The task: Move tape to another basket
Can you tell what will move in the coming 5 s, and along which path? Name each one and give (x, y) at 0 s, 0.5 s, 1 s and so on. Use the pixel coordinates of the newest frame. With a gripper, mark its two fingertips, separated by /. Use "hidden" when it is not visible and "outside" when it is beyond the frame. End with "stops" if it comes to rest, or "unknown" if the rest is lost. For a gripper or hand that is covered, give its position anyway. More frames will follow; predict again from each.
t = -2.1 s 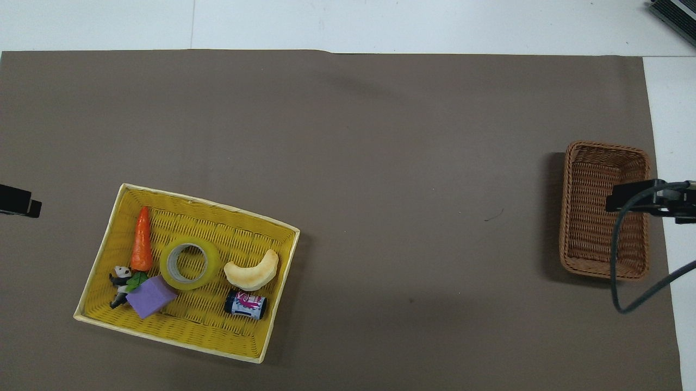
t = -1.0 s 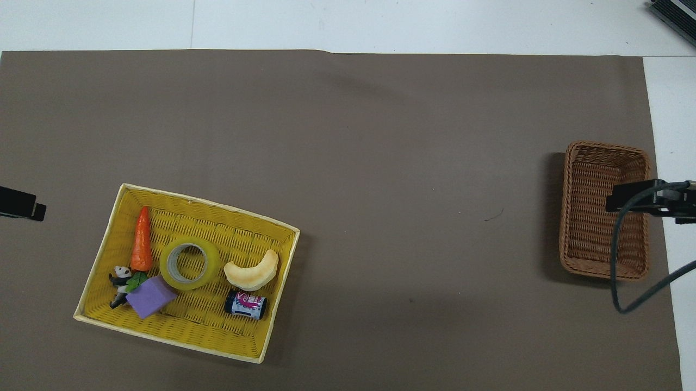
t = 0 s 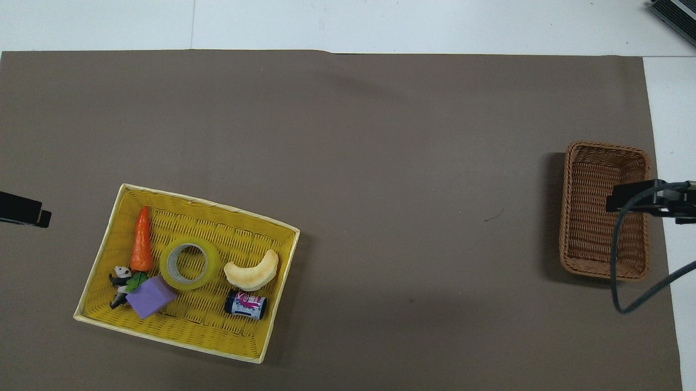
yellow tape roll: (189, 263) (189, 263) (189, 263) (189, 263) (189, 263) (189, 263) (189, 263) (189, 263) (186, 261) (180, 255) (203, 223)
robot's left gripper: (41, 219)/outside (45, 221)/outside (55, 226)/outside (70, 231)/(7, 223) (89, 229)/(30, 221) (131, 227)/(82, 220) (161, 239)/(118, 232) (186, 256)/(149, 248) (178, 260)/(168, 258) (170, 256)/(161, 254) (184, 215)/(172, 215)
robot's right gripper: (677, 215)/(611, 204) (677, 215)/(611, 204) (681, 215)/(616, 203) (683, 217)/(618, 205) (674, 199)/(610, 193) (673, 187)/(610, 180) (674, 191)/(610, 182) (689, 191)/(624, 180) stops

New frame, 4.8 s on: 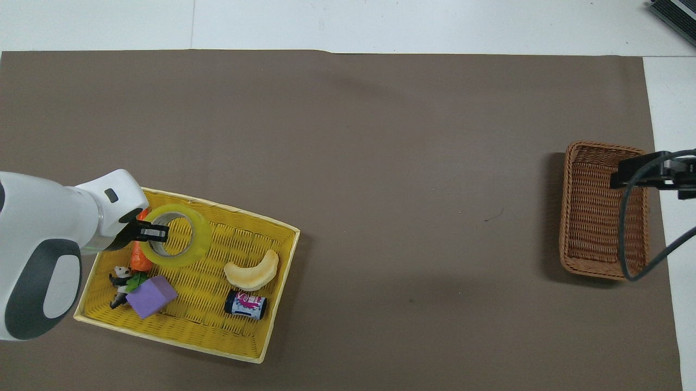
yellow tape roll: (175, 236) (247, 203) (308, 221) (370, 243) (413, 257) (425, 255) (433, 253) (449, 250) (460, 251) (480, 240) (548, 227)
robot's left gripper: (161, 231)/(151, 230) (233, 206)/(223, 208) (294, 225)/(284, 226) (356, 248)/(345, 250) (400, 264)/(388, 268) (407, 265)/(396, 269) (416, 258)/(404, 262) (431, 256)/(420, 261) (443, 258)/(430, 263) (456, 242)/(414, 267) (443, 197)/(411, 243)
robot's right gripper: (680, 191)/(616, 181) (690, 192)/(626, 180) outside/(641, 179) outside/(638, 179) (650, 194)/(589, 192) (547, 223)/(502, 215) (502, 250)/(464, 245) (491, 256)/(456, 251) (473, 259)/(456, 257) (476, 251)/(475, 251) (551, 237)/(551, 237)

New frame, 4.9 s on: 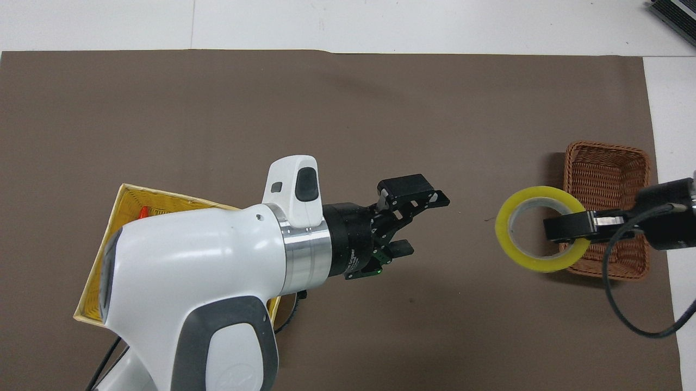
yellow tape roll: (543, 229) (594, 209) (614, 200) (610, 205) (607, 211) (611, 209) stops
robot's left gripper: (443, 197)/(411, 243) (394, 207)/(350, 234) (270, 174)/(226, 190) (174, 183)/(123, 179) (101, 194)/(42, 188) (85, 193)/(22, 187) (74, 192)/(8, 186) stops
robot's right gripper: (539, 237)/(539, 237) (620, 210)/(620, 210) (613, 204)/(613, 204) (615, 209)/(612, 209) (613, 212)/(602, 212) (635, 187)/(619, 184) (671, 142)/(644, 139) (675, 142)/(628, 137) (650, 167)/(595, 160) (672, 192)/(610, 183) (674, 190)/(612, 183)

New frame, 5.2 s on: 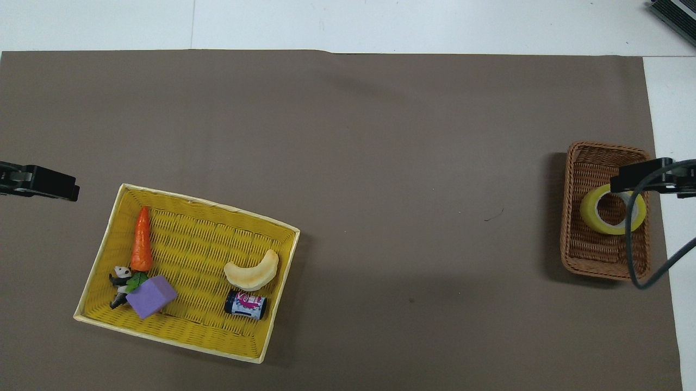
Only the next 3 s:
robot's right gripper: (678, 190)/(616, 185) outside/(634, 192) (695, 197)/(630, 192) (693, 194)/(627, 189) (693, 196)/(627, 190) outside/(640, 204) outside/(630, 205)

